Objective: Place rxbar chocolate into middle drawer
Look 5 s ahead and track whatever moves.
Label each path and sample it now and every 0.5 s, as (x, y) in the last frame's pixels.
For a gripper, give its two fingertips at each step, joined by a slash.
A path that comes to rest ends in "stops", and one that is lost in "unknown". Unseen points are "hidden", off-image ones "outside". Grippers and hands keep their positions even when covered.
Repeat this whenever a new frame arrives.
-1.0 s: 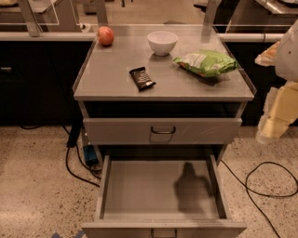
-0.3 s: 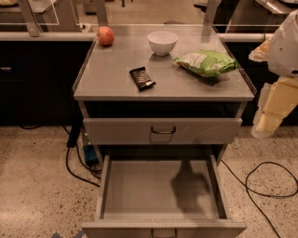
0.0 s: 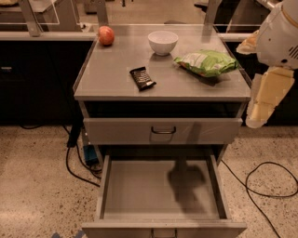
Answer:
robot gripper with yellow fingers: (253, 125)/(238, 50) (225, 116)/(205, 53) (166, 138)/(150, 84) (169, 136)/(157, 82) (167, 116)/(155, 62) (163, 96)/(150, 41) (158, 92)/(146, 43) (154, 88)/(142, 44) (153, 85)/(142, 43) (149, 89)/(136, 48) (146, 91)/(133, 53)

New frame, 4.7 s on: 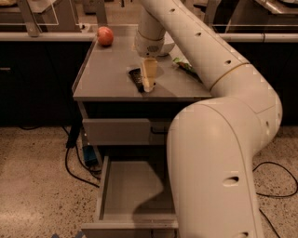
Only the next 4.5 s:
robot gripper with yellow fingers: (148, 90)/(135, 50) (145, 91)/(132, 54) (142, 92)/(129, 58) (141, 90)/(131, 66) (140, 89)/(134, 73) (140, 89)/(134, 74) (138, 80)/(133, 70) (135, 70)/(133, 67) stops

